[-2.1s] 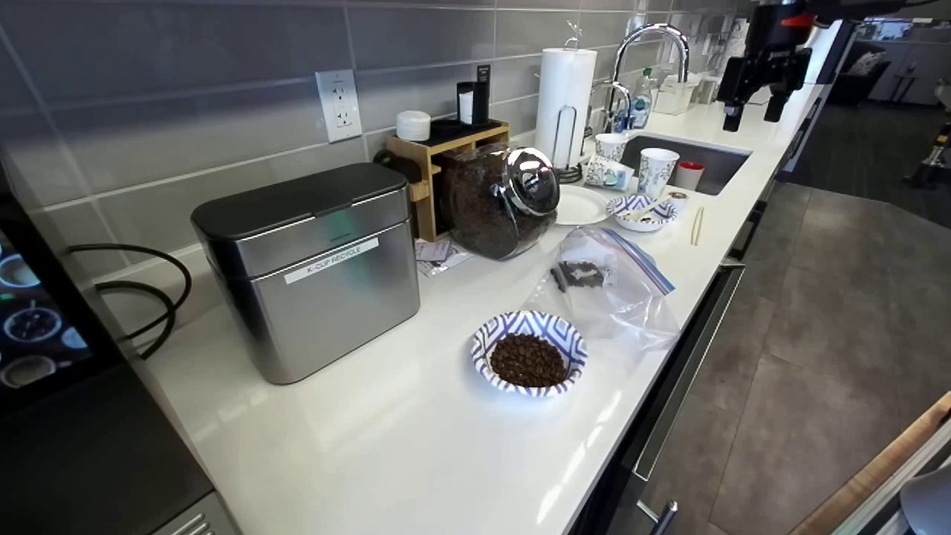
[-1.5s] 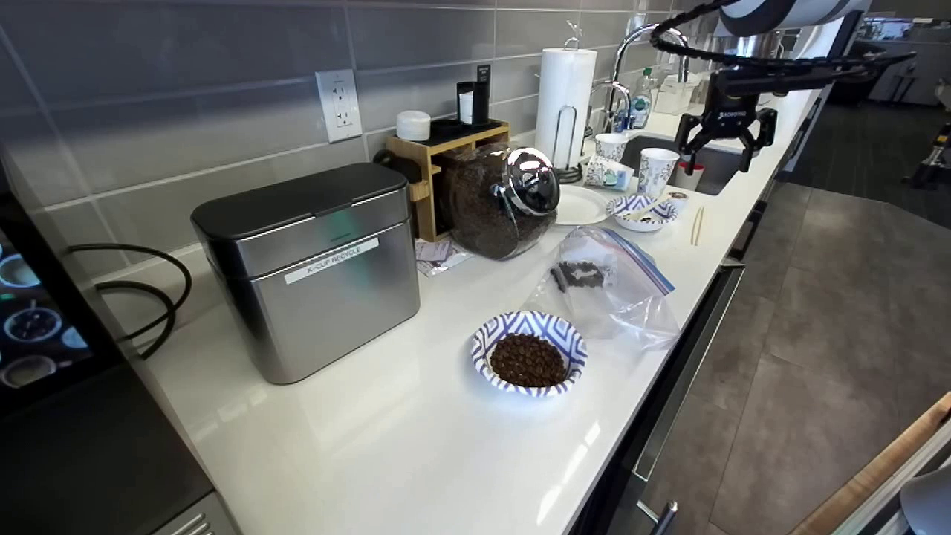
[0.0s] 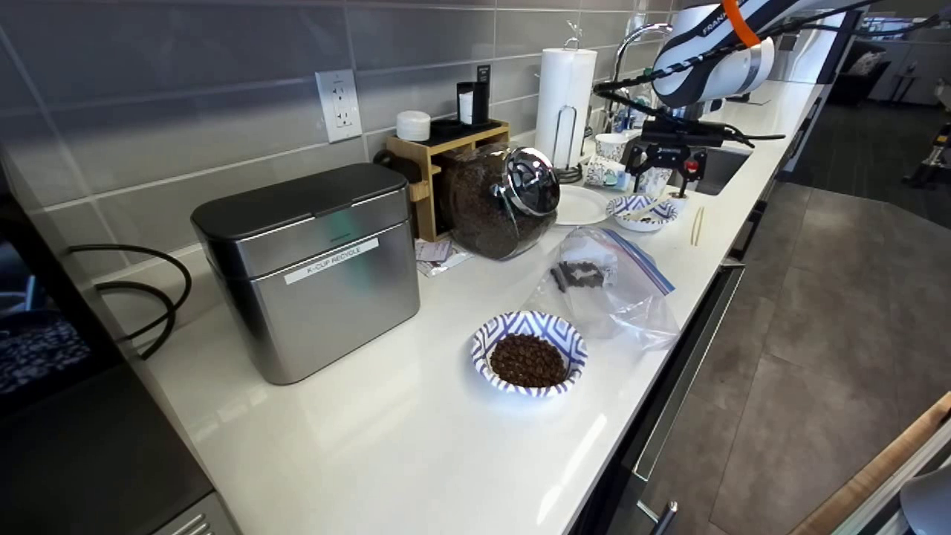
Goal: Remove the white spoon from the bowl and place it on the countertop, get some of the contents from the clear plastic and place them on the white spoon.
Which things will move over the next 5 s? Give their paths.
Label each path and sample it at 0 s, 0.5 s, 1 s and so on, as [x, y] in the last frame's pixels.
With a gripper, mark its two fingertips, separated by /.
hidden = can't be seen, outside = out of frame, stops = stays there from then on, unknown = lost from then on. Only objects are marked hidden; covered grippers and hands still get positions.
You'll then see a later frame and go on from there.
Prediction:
white plastic spoon: [648, 213] [648, 213] [648, 213] [648, 213] [648, 213] [647, 211] [646, 208] [644, 190] [625, 177] [629, 189] [647, 217]
gripper: [679, 195]/[637, 191] [676, 201]/[635, 197] [673, 206]/[634, 202] [662, 210]/[641, 208] [655, 210]/[642, 208] [652, 209]/[646, 209] [652, 206]/[646, 205] [650, 188]/[644, 187] [628, 174]/[622, 172] [632, 186]/[626, 184] [649, 217]/[643, 215]

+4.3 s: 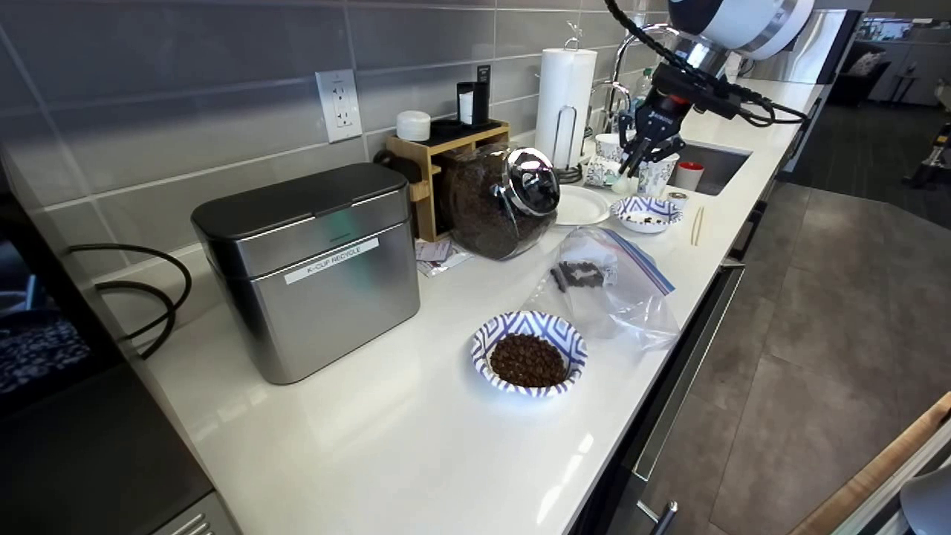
white plastic spoon: [624, 177] [635, 204] [661, 231] [667, 250] [662, 263] stops
gripper: [628, 176]/[622, 174] [638, 203]/[632, 200] [660, 230]/[654, 229] [667, 249]/[661, 249] [669, 258]/[655, 257] [677, 246]/[641, 244] [678, 235]/[645, 228] [656, 227]/[649, 226] [636, 236]/[635, 236] [605, 251]/[604, 250] [578, 250]/[578, 250]

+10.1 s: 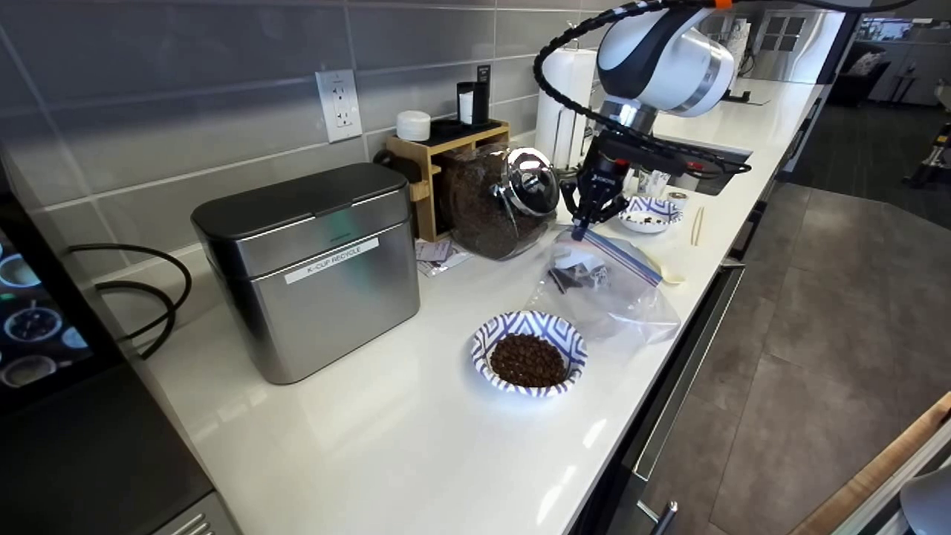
gripper: [577, 240]/[576, 240] [597, 244]/[597, 244] [603, 254]/[603, 253] [593, 262]/[593, 262] [587, 265]/[570, 265] [585, 270]/[568, 272] [586, 265]/[571, 268] [585, 263]/[568, 268] [578, 263]/[564, 266] [569, 265]/[568, 265] [570, 265]/[569, 265]

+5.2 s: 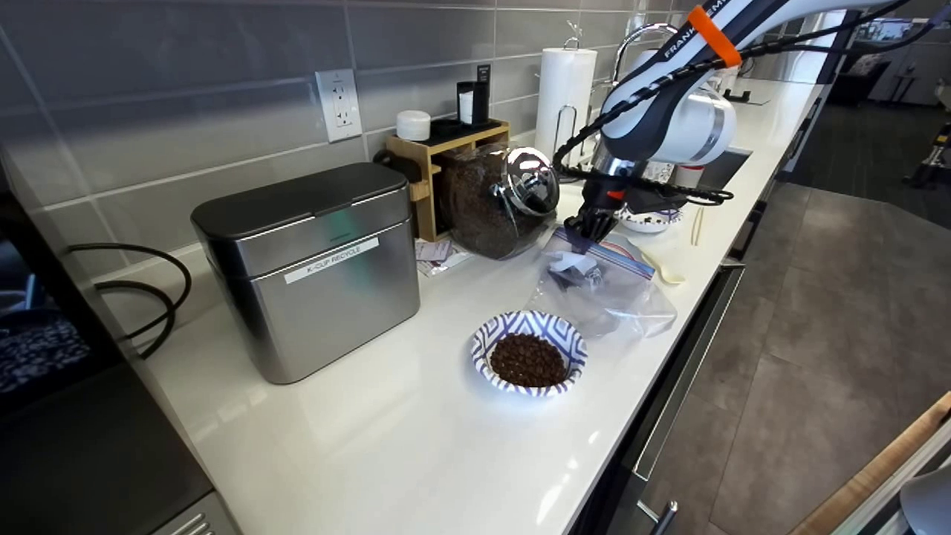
gripper: [574, 262]/[573, 262] [587, 248]/[587, 248] [596, 240]/[596, 240] [589, 261]/[588, 261] [583, 266]/[576, 268] [570, 267]/[566, 269] [569, 268]/[557, 271] [566, 269]/[558, 272] [571, 269]/[554, 276] [568, 272]/[557, 277] [562, 272]/[559, 273]

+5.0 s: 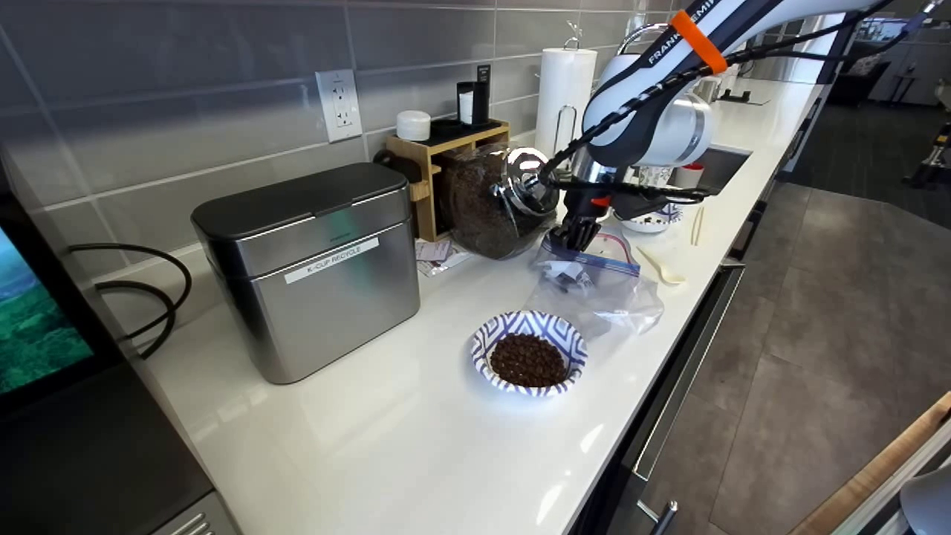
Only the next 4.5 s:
gripper: [562, 272]/[559, 273] [572, 265]/[569, 266] [591, 247]/[588, 247] [624, 231]/[620, 230] [668, 215]/[664, 214] [704, 224]/[699, 224] [712, 245]/[706, 245] [701, 258]/[696, 258] [695, 264]/[690, 265] [684, 269]/[680, 269]

